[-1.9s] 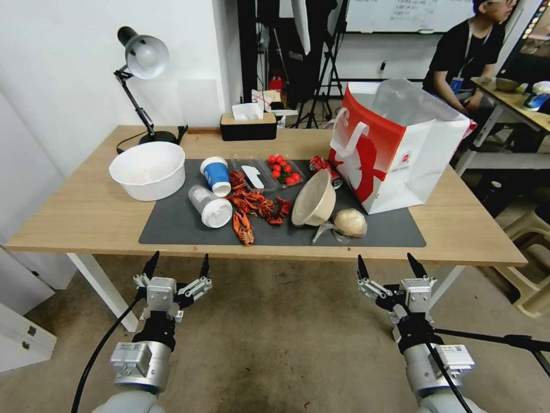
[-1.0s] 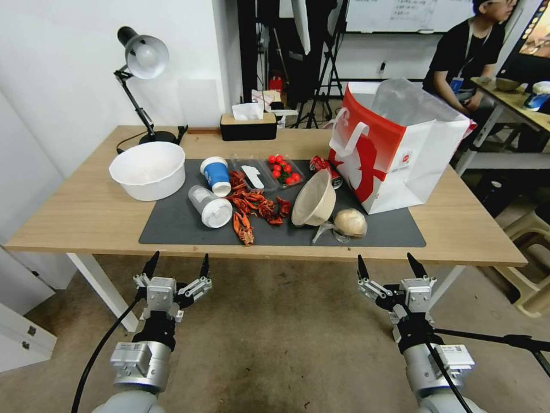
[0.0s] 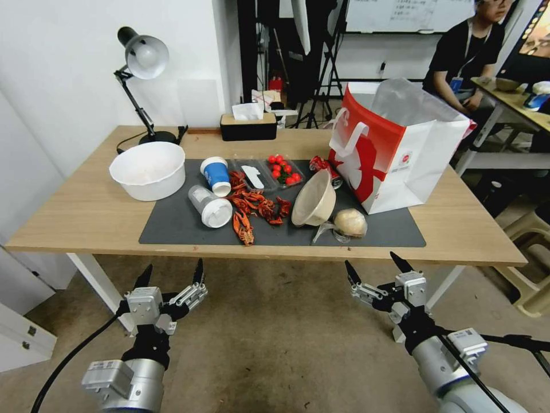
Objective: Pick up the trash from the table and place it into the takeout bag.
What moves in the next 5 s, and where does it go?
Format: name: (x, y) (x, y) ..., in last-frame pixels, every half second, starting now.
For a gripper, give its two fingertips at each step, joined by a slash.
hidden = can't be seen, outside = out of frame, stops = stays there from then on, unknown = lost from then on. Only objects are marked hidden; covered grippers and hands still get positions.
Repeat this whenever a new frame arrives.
plastic-wrapped bun: (349, 224) (349, 224) (349, 224) (349, 224) (349, 224) (349, 224) (349, 224) (351, 219) (365, 194) (379, 169) (409, 115)
robot's right gripper: (390, 254)/(347, 263) (396, 251)/(352, 260) (394, 216)/(354, 227) (389, 215)/(355, 226) (382, 205)/(352, 214) (369, 210)/(342, 219) (360, 216)/(337, 223) (355, 221)/(344, 224) (360, 214)/(358, 215) (379, 175)/(376, 177) (427, 94)/(425, 94)

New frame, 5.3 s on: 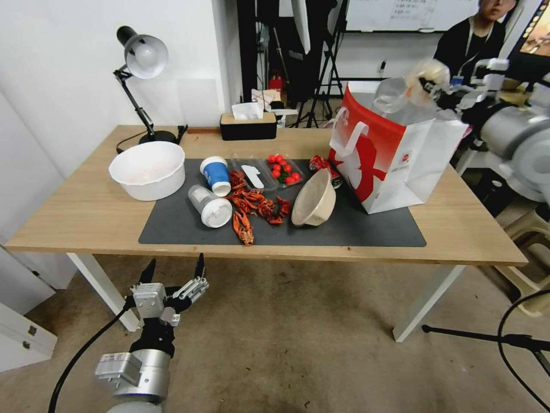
plastic-wrapped bun: (426, 82) (418, 95) hidden hidden hidden hidden hidden hidden hidden hidden hidden
robot's right gripper: (435, 70)/(432, 70) (416, 98)/(414, 97) (435, 100)/(413, 96) (450, 98)/(412, 92) (445, 85)/(403, 85) (426, 127)/(380, 135) (420, 197)/(374, 202) (415, 250)/(372, 253) (405, 253)/(362, 256) (373, 216)/(335, 215) (344, 201)/(308, 199)

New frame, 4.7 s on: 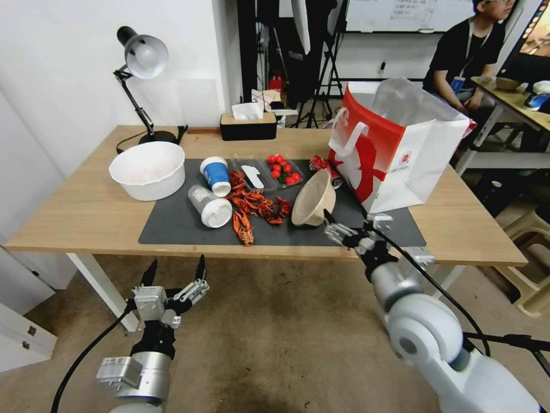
beige paper bowl: (315, 200) (315, 200) (315, 200) (315, 200) (315, 203) (333, 191) (345, 162) (392, 87) (415, 73) hidden hidden
robot's right gripper: (359, 210)/(322, 208) (338, 200)/(302, 199) (342, 194)/(304, 193) (335, 199)/(307, 199) (333, 202)/(323, 202) (344, 205)/(343, 205) (367, 182)/(366, 182) (404, 103)/(403, 103) (448, 66)/(447, 66) (456, 75)/(426, 80) (453, 82)/(401, 88)

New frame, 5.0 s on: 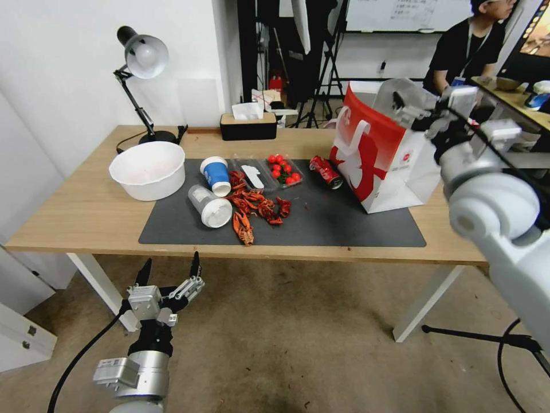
robot's right gripper: (453, 82)/(401, 88) (430, 112)/(381, 116) (413, 171)/(368, 174) (405, 242)/(362, 244) (402, 264)/(358, 265) (398, 265)/(355, 266) (387, 247)/(345, 249) (380, 219)/(339, 220) (362, 194)/(322, 196) (339, 174)/(302, 176) (337, 162)/(301, 165)

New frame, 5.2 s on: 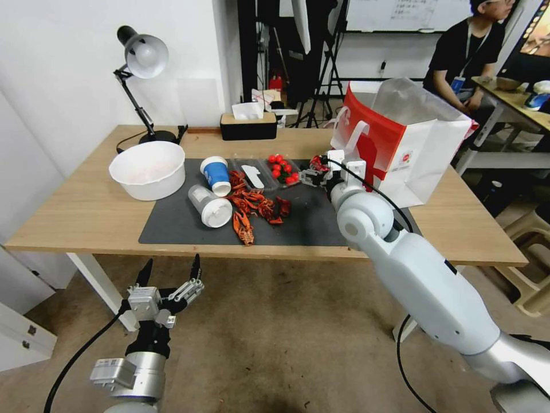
robot's right gripper: (336, 164)/(301, 166) (335, 163)/(301, 164) (337, 158)/(304, 161) (340, 159)/(307, 161) (338, 157)/(307, 157) (337, 161)/(306, 160) (338, 163)/(308, 162) (340, 167)/(310, 166) (339, 172)/(309, 170) (338, 174)/(310, 172) (333, 173)/(319, 172)

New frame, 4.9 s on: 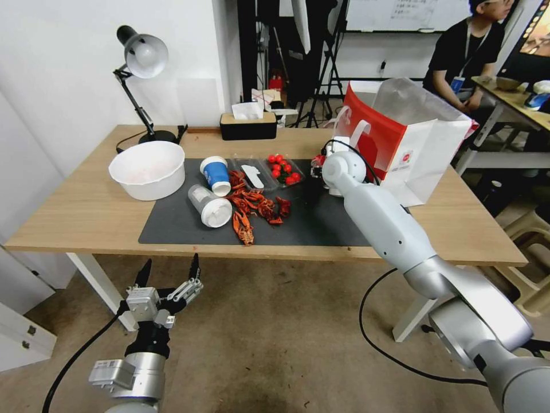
crushed red soda can: (324, 172) (325, 169) (321, 169) (351, 125) (382, 82) (407, 47) hidden hidden hidden hidden hidden
robot's right gripper: (334, 173)/(317, 171) (328, 169)/(322, 168) (325, 168)/(319, 168) (328, 186)/(321, 186) (363, 119)/(354, 120) (415, 58)/(407, 56) (427, 73)/(398, 68) (414, 78)/(372, 72) (396, 114)/(352, 118) (400, 165)/(356, 168) (407, 220)/(365, 220)

